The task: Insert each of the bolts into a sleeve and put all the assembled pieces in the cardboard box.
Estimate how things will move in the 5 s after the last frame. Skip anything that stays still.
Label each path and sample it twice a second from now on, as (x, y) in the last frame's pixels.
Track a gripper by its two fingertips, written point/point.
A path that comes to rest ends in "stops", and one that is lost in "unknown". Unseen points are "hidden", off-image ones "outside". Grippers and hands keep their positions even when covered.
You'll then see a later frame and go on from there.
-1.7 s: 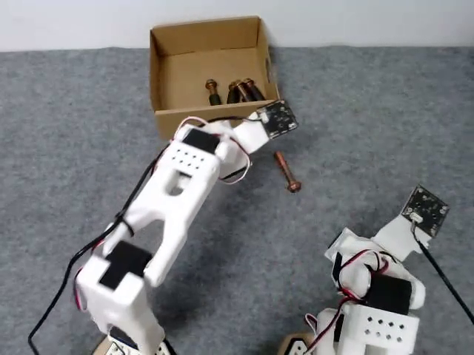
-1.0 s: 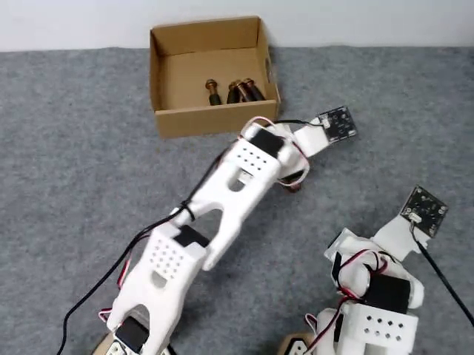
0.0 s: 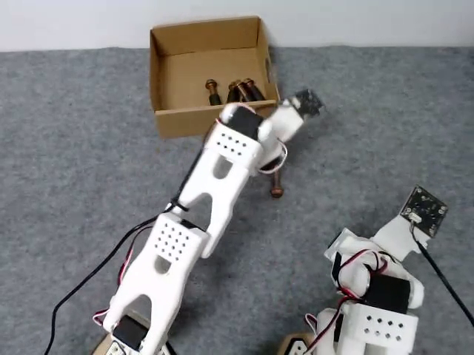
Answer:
copper bolt: (277, 176) hidden hidden hidden hidden hidden hidden hidden hidden (217, 193) (217, 195)
left gripper: (273, 166)/(258, 158) (275, 174)/(262, 167) (277, 182)/(266, 175) (277, 189)/(267, 183) (267, 193)/(258, 186) (251, 195)/(244, 188) (228, 192)/(221, 185) (218, 190)/(207, 178) (215, 189)/(198, 168) (219, 187)/(201, 163) (230, 186)/(221, 164)

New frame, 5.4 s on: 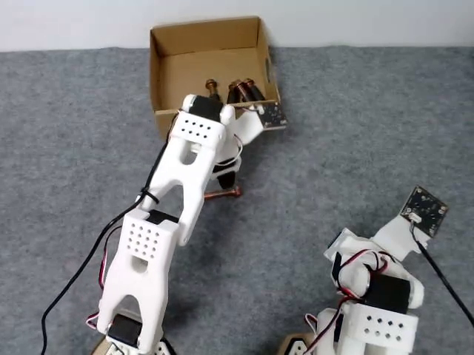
copper bolt: (217, 195) (217, 195) hidden hidden (220, 168) (224, 157) (221, 175) (220, 171) (230, 184) (219, 187) (222, 186)
black sleeve: hidden hidden hidden hidden (287, 227) (249, 221) (240, 220) stops
left gripper: (228, 188)/(220, 164) (228, 205)/(221, 180) (228, 185)/(224, 177) (225, 176)/(218, 171) (224, 155)/(214, 153) (223, 140)/(211, 139) (221, 161)/(206, 161) (219, 155)/(203, 157) (232, 169)/(214, 169) (220, 171)/(204, 171) (223, 170)/(206, 169)
right gripper: (337, 244)/(347, 238) (337, 244)/(347, 238) (337, 244)/(347, 238) (310, 232)/(324, 230) (276, 222)/(293, 220) (236, 218)/(255, 211) (227, 218)/(246, 208) stops

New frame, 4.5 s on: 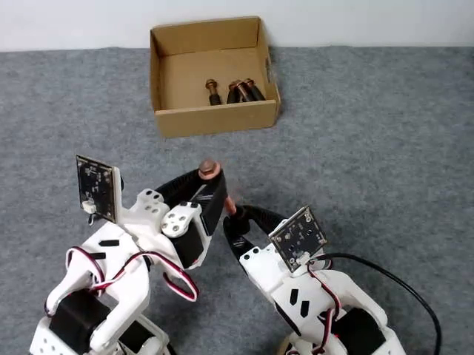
copper bolt: (219, 187) (222, 186) (224, 186) (228, 187) (236, 200) (245, 213) (251, 199) (251, 143) (249, 92) (235, 63) (210, 90)
black sleeve: (239, 220) (239, 220) (239, 220) (240, 220) (244, 222) (247, 223) (250, 202) (251, 147) (249, 97) (235, 68) (211, 95)
left gripper: (220, 171)/(204, 171) (223, 170)/(206, 169) (225, 169)/(209, 168) (228, 169)/(210, 167) (229, 177)/(206, 171) (230, 185)/(201, 176) (215, 190)/(188, 181) (176, 191)/(160, 187) (145, 195)/(139, 195) (146, 209)/(140, 210) (147, 212)/(141, 213)
right gripper: (227, 218)/(245, 208) (227, 218)/(245, 208) (227, 218)/(245, 207) (227, 218)/(246, 207) (230, 216)/(251, 205) (233, 215)/(256, 204) (235, 193)/(259, 184) (237, 142)/(259, 135) (236, 95)/(256, 91) (226, 65)/(242, 63) (201, 92)/(216, 87)

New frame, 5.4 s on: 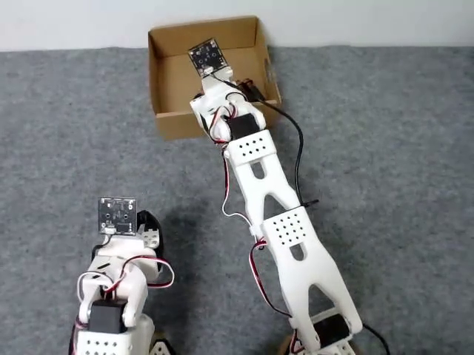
left gripper: (147, 212)/(141, 213) (147, 212)/(141, 213) (147, 212)/(141, 213) (147, 212)/(141, 213) (147, 212)/(141, 213) (148, 224)/(142, 224) (149, 242)/(143, 241) stops
right gripper: (197, 97)/(215, 90) (200, 95)/(218, 87) (204, 94)/(223, 87) (209, 92)/(228, 87) (225, 124)/(244, 120) (261, 199)/(278, 196) (290, 238)/(305, 235) (303, 236)/(316, 234) (308, 237)/(319, 235) (304, 243)/(313, 241) (303, 254)/(311, 252)

